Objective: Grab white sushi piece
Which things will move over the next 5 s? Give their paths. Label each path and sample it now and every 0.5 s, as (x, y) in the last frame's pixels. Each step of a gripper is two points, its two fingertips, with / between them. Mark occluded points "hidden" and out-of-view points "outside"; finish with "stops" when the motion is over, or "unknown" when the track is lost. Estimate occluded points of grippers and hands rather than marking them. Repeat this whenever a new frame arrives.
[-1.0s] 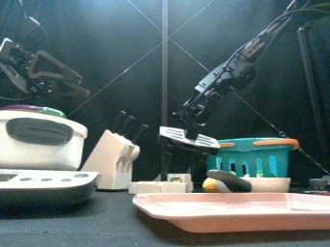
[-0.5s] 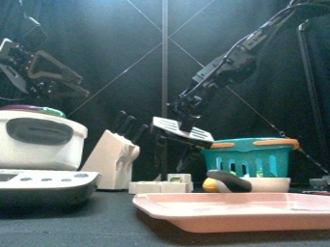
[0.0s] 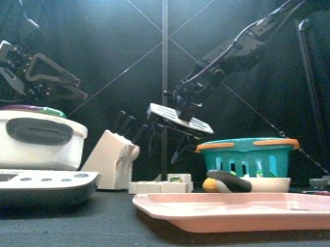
robot's left gripper: (85, 95)/(75, 83) (90, 88)/(82, 74) (97, 84)/(91, 68) (112, 97)/(106, 81) (114, 112)/(107, 98) (114, 112)/(108, 98) (115, 112)/(109, 98) (115, 112)/(109, 98) (114, 110)/(110, 94) (112, 108)/(108, 92) (111, 109)/(106, 94)
robot's right gripper: (148, 148)/(172, 156) (150, 146)/(173, 154) (156, 138)/(178, 147) (177, 120)/(193, 133) (185, 128)/(199, 141) (177, 151)/(192, 160) (174, 167)/(190, 172) (172, 169)/(188, 174) (172, 174)/(188, 178) (175, 175)/(186, 178) (176, 175)/(186, 177)

